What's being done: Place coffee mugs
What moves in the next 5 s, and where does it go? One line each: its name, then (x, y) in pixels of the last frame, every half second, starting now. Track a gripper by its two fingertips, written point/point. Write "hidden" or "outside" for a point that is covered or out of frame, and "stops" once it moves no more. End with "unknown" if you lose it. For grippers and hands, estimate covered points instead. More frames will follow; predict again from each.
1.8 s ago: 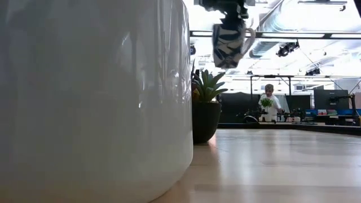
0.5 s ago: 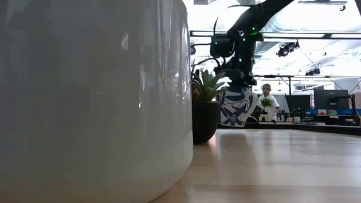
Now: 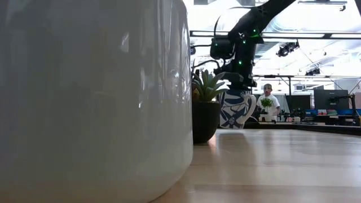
robot's right gripper: (235, 109)/(235, 109) (237, 110)/(237, 110) (239, 110)/(239, 110) (245, 114)/(245, 114) (241, 113)/(242, 113) (240, 110)/(243, 110) (236, 90)/(240, 90) (234, 86)/(238, 86) (213, 76)/(216, 78) (179, 52)/(181, 58) (183, 52)/(185, 58)

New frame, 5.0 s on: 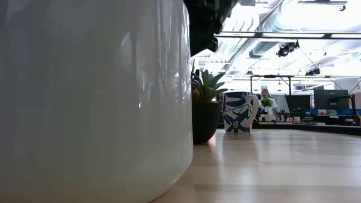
robot's left gripper: (95, 32)/(90, 20) (95, 32)/(90, 20) (95, 32)/(90, 20) (95, 32)/(90, 20) (100, 24)/(95, 11) (104, 14)/outside outside outside outside (127, 0)/outside (101, 33)/(105, 11)
robot's right gripper: (183, 52)/(185, 58) (185, 55)/(188, 60) (185, 55)/(188, 60) (188, 47)/(188, 53) (182, 19)/(182, 25) (246, 3)/(242, 9) outside (274, 0)/(267, 11) (279, 13)/(272, 23) (282, 19)/(275, 29) (285, 21)/(278, 31)

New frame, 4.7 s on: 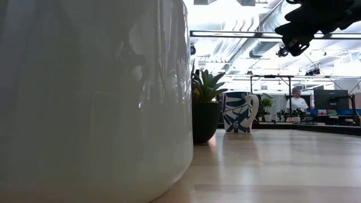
plain white mug: (87, 96) (87, 96) (87, 96) (87, 96) (88, 95) (89, 96) (84, 95) (72, 84) (64, 53) (59, 12) (108, 31)
robot's left gripper: (101, 27)/(104, 5) (95, 46)/(99, 28) (97, 73)/(104, 56) (122, 78)/(127, 63) (131, 75)/(135, 58) (121, 69)/(118, 48) (115, 79)/(112, 66) (107, 79)/(104, 74) (106, 82)/(106, 81) outside (116, 34)/(116, 33)
robot's right gripper: (285, 20)/(277, 31) (286, 22)/(278, 32) (286, 23)/(278, 33) (287, 25)/(279, 35) (290, 35)/(282, 44) (286, 37)/(279, 46) (286, 37)/(279, 46) (286, 37)/(279, 46) (286, 37)/(279, 46) (282, 39)/(276, 47) (280, 39)/(275, 46)

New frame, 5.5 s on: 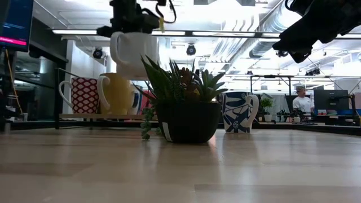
plain white mug: (136, 56) (138, 68) (140, 79) (140, 89) (143, 91) (145, 90) (146, 91) (145, 95) (144, 97) stops
robot's left gripper: (127, 54)/(127, 54) (127, 72)/(127, 72) (131, 74)/(131, 74) (131, 85)/(131, 85) (134, 83)/(134, 83) (135, 83)/(135, 83) (138, 83)/(138, 83) (137, 87)/(138, 87) (138, 89)/(139, 89) (138, 88)/(139, 89) (142, 83)/(145, 83)

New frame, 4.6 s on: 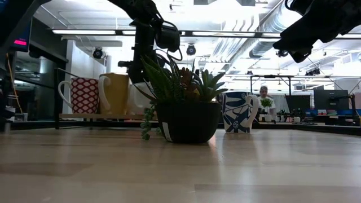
robot's left gripper: (137, 88)/(140, 89) (145, 78)/(148, 79) (143, 62)/(146, 62) (149, 60)/(152, 59) (152, 69)/(154, 69) (152, 70)/(154, 70) (151, 73)/(153, 73) (152, 74)/(154, 74) (149, 76)/(151, 76) stops

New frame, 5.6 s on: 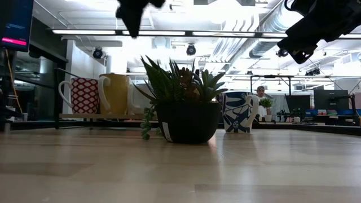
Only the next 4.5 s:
blue and white floral mug: (239, 112) (239, 112) (239, 112) (239, 112) (239, 112) (239, 112) (239, 112) (238, 112) (235, 112) (232, 112)
robot's left gripper: (135, 31)/(136, 29) (82, 43)/(81, 41) (105, 61)/(104, 57) (105, 72)/(103, 68) (105, 66)/(102, 61) (99, 70)/(97, 66) stops
robot's right gripper: (286, 35)/(279, 44) (266, 36)/(263, 42) (248, 17)/(248, 23) (239, 46)/(242, 49) (234, 77)/(236, 78) (242, 80)/(250, 84) (249, 83)/(258, 87) (249, 84)/(258, 86) (232, 94)/(243, 98) (235, 91)/(246, 93)

